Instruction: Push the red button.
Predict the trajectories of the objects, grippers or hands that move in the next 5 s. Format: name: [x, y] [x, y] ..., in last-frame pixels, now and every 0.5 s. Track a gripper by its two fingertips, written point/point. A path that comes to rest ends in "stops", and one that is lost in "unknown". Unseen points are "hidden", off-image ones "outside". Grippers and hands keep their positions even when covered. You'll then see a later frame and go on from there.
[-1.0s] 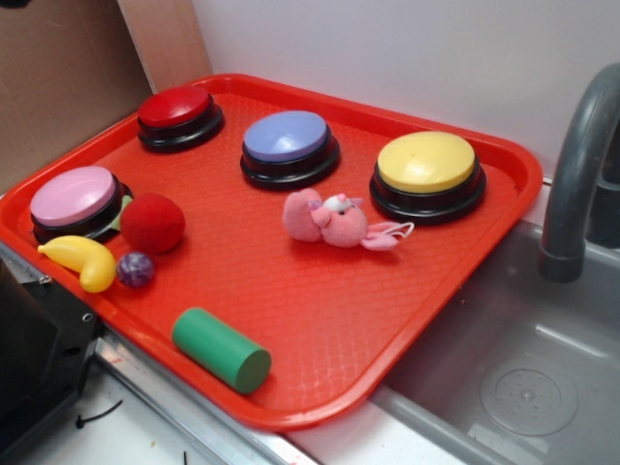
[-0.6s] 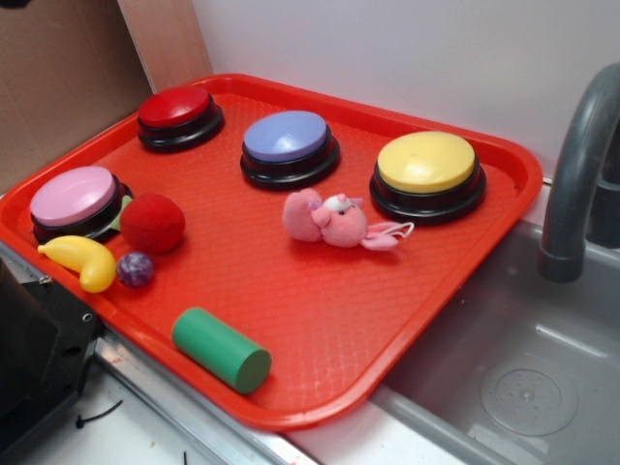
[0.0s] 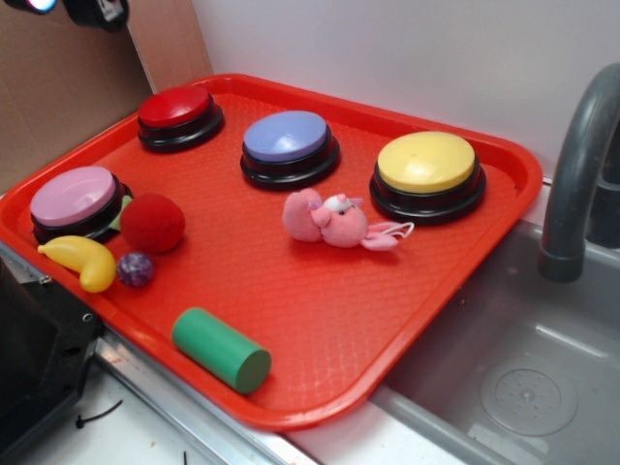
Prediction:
robot's right gripper: [58, 13]/[116, 26] [96, 47]/[153, 61] [124, 91]/[179, 102] [125, 87]/[174, 94] [126, 85]/[176, 91] [142, 91]/[195, 92] [139, 102]/[193, 103] [119, 79]/[174, 78] [103, 67]/[159, 67] [91, 50]/[147, 48] [77, 40]/[133, 39]

